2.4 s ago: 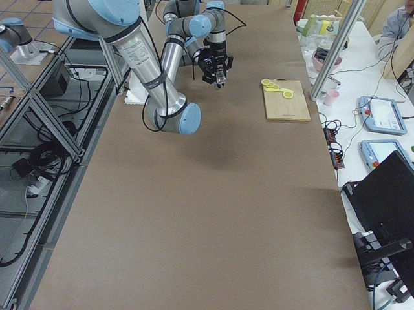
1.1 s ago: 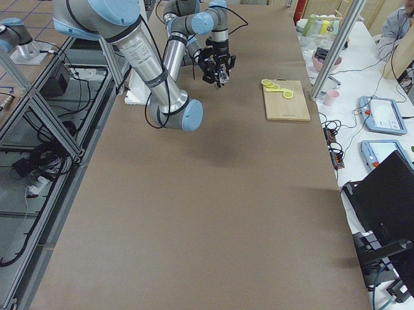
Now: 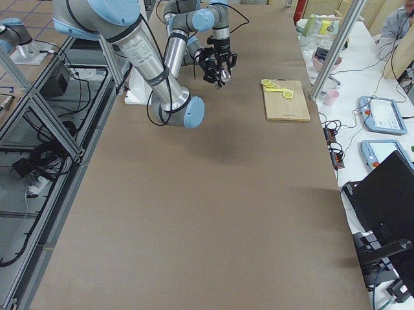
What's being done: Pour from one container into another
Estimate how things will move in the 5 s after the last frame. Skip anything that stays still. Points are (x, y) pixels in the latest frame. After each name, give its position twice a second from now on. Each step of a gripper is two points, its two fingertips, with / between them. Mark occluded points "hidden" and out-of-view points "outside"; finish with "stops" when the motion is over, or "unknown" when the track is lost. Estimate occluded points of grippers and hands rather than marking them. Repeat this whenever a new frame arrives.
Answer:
small clear glass cup: (225, 76) (226, 75) (227, 75) (228, 75) (228, 75) (227, 74) (226, 73) (226, 71) (231, 68) (235, 78) (240, 89)
robot's left gripper: (224, 85)/(221, 87) (225, 85)/(222, 87) (225, 85)/(222, 87) (225, 85)/(222, 87) (225, 85)/(222, 87) (225, 85)/(222, 86) (225, 85)/(222, 86) (225, 84)/(222, 86) (225, 84)/(223, 86) (226, 83)/(223, 85) (232, 80)/(229, 82)
robot's right gripper: (221, 78)/(229, 76) (222, 78)/(230, 75) (223, 78)/(231, 75) (224, 78)/(232, 75) (224, 78)/(232, 76) (223, 78)/(232, 75) (222, 77)/(231, 74) (221, 75)/(229, 73) (225, 72)/(234, 70) (232, 74)/(241, 72) (235, 84)/(246, 82)

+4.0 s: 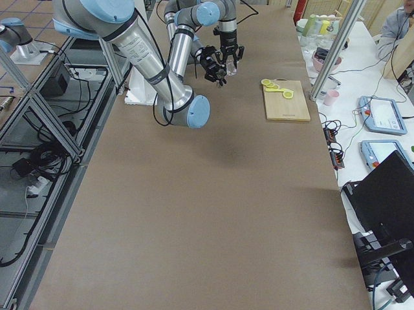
small clear glass cup: (231, 68) (236, 79) (240, 89) (245, 100) (252, 117) (257, 130) hidden hidden hidden hidden hidden
steel jigger: (220, 80) hidden hidden hidden hidden (255, 49) (260, 36) (264, 28) stops
robot's left gripper: (225, 84)/(223, 86) (226, 83)/(224, 85) (232, 80)/(229, 81) (243, 71)/(241, 73) (255, 60)/(252, 62) (261, 49)/(259, 52) (268, 33)/(267, 35) stops
robot's right gripper: (226, 72)/(234, 70) (232, 74)/(242, 72) (235, 85)/(246, 83) (239, 101)/(250, 99) (248, 120)/(259, 119) (252, 135)/(263, 134) (253, 139)/(264, 139) (254, 136)/(265, 138) (255, 133)/(265, 136) (253, 128)/(263, 132) (254, 128)/(263, 132)

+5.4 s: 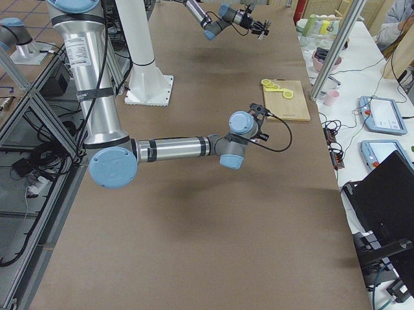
steel jigger: (264, 30) (262, 32) (259, 35) (258, 36) (257, 32) (256, 28) (255, 25) (253, 25) (251, 28) (249, 30) (249, 34)
robot's left gripper: (268, 33)/(267, 35) (265, 36)/(265, 37) (262, 37)/(262, 39) (261, 38)/(262, 39) (260, 34)/(260, 35) (259, 28)/(259, 30) (258, 27)/(259, 28) (255, 28)/(256, 28) (252, 29)/(253, 30) (252, 28)/(253, 29) (253, 35)/(254, 36)
robot's right gripper: (253, 132)/(262, 137) (242, 138)/(251, 142) (233, 140)/(240, 146) (230, 144)/(237, 149) (227, 148)/(235, 152) (224, 150)/(233, 152) (221, 151)/(230, 153) stops

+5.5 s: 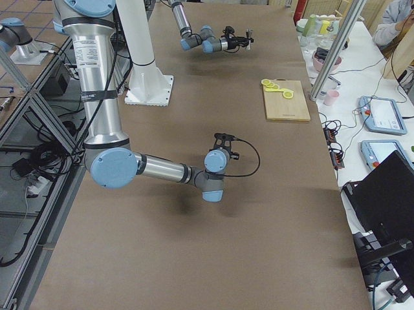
steel jigger: (249, 39) (247, 43) (244, 47) (243, 50) (242, 51) (241, 52) (240, 52) stops
robot's left gripper: (251, 41)/(252, 42) (249, 46)/(250, 47) (247, 48)/(248, 50) (245, 50)/(246, 52) (245, 51)/(246, 52) (244, 53)/(245, 54) stops

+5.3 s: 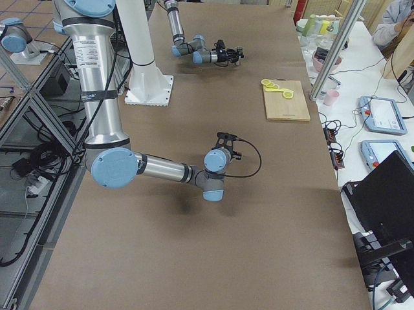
robot's left gripper: (242, 54)/(243, 57) (241, 54)/(243, 57) (239, 52)/(242, 60) (237, 53)/(241, 60) (233, 52)/(236, 59) (231, 49)/(234, 56) (227, 39)/(228, 46) (226, 25)/(227, 33) (233, 21)/(232, 31) (243, 24)/(241, 33) (247, 21)/(245, 29)
robot's right gripper: (225, 150)/(236, 153) (224, 150)/(237, 153) (227, 144)/(241, 148) (235, 134)/(253, 141) (242, 140)/(257, 151) (248, 161)/(257, 178) (243, 181)/(245, 201) (239, 187)/(235, 207) (237, 194)/(234, 215) (237, 198)/(235, 219) (237, 198)/(235, 219)

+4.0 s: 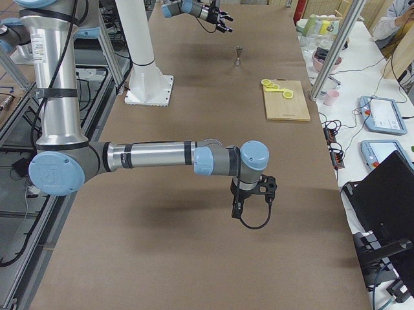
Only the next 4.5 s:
robot's left gripper: (233, 21)/(232, 31) (243, 24)/(241, 33) (247, 21)/(245, 28) (239, 14)/(238, 21) (232, 5)/(232, 11) outside/(231, 4) outside/(228, 3) stops

